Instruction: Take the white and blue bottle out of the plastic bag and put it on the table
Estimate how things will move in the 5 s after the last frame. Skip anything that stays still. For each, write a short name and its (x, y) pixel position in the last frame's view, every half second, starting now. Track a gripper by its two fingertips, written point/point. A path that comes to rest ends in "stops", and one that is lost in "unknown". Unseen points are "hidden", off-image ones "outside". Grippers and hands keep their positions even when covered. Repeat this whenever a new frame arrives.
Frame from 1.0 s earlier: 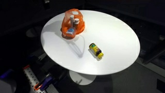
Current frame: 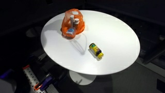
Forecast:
black robot gripper: outside outside outside outside outside outside (66, 13)/(77, 15) (66, 16)/(76, 18) (66, 16)/(75, 18) (68, 17)/(75, 18) (69, 16)/(74, 17)

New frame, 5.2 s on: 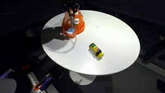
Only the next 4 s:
slim white bottle: (72, 21) (73, 14) (79, 15) (86, 18) (87, 26) (87, 30) stops
black robot gripper: (70, 16)/(74, 17) (71, 8)/(75, 9) (76, 9)/(81, 10) (83, 12)/(88, 13) (85, 21)/(89, 22) (84, 23)/(90, 25) (78, 16)/(88, 21) (67, 9)/(78, 13) (59, 0)/(71, 3)

